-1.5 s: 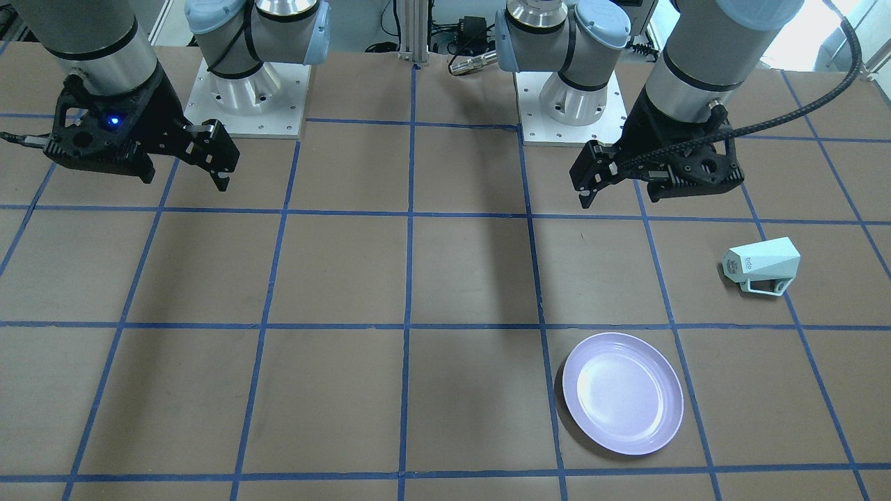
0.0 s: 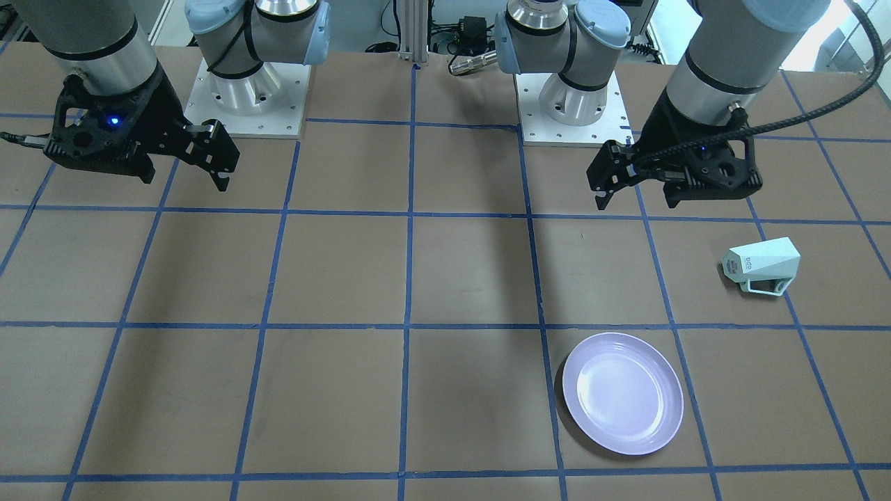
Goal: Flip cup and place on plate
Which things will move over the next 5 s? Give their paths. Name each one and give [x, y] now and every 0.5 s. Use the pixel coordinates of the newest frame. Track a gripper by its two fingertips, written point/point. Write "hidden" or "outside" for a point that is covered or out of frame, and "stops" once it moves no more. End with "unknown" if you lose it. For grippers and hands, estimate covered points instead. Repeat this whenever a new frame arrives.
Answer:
robot's left gripper: [687, 206]/[625, 210] [781, 203]/[730, 219] [842, 200]/[797, 212] [854, 211]/[814, 215] [847, 235]/[812, 231] [821, 260]/[792, 252] [802, 273]/[776, 264] [793, 272]/[769, 263] [782, 267]/[761, 257] [770, 267]/[756, 261] [778, 265]/[769, 263]

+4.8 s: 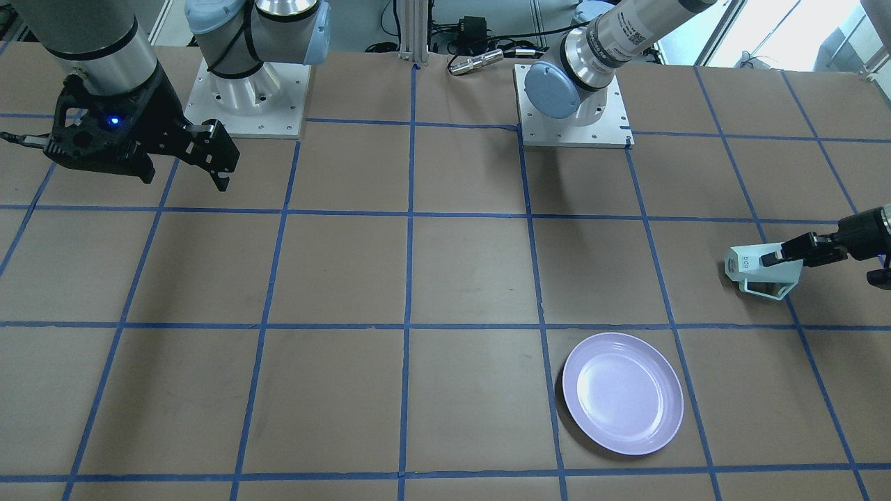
mint green faceted cup: [764, 267] [779, 267] [785, 282] [772, 327] [752, 368] [692, 382] [642, 392] [639, 385] [635, 377] stops
robot's left gripper: [774, 265]/[762, 262] [791, 265]/[785, 264] [814, 263]/[810, 263] [829, 294]/[823, 294] [740, 354]/[734, 353] [649, 378]/[643, 377] [627, 374]/[621, 374] [619, 369]/[613, 368] [632, 359]/[603, 355] [656, 332]/[596, 334] [668, 285]/[606, 289]

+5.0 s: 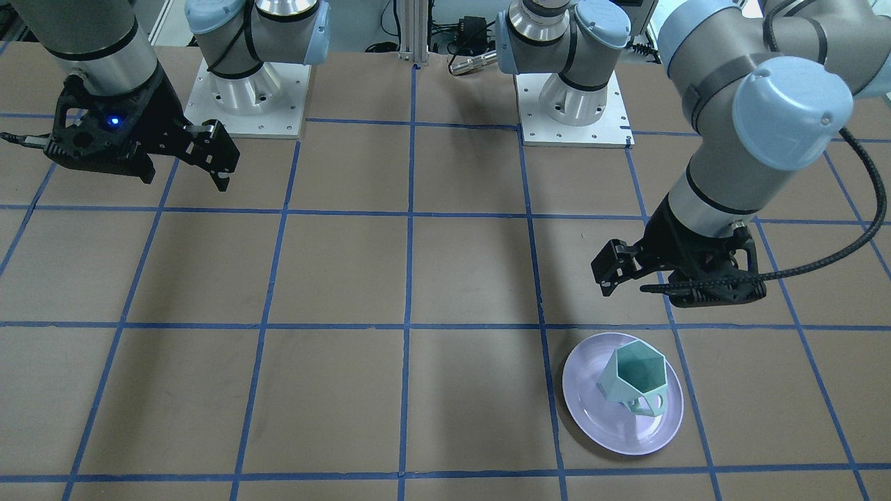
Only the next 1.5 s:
robot's left gripper: [668, 287]/[606, 291] [667, 249]/[604, 255] [665, 242]/[602, 248] [664, 242]/[601, 247]

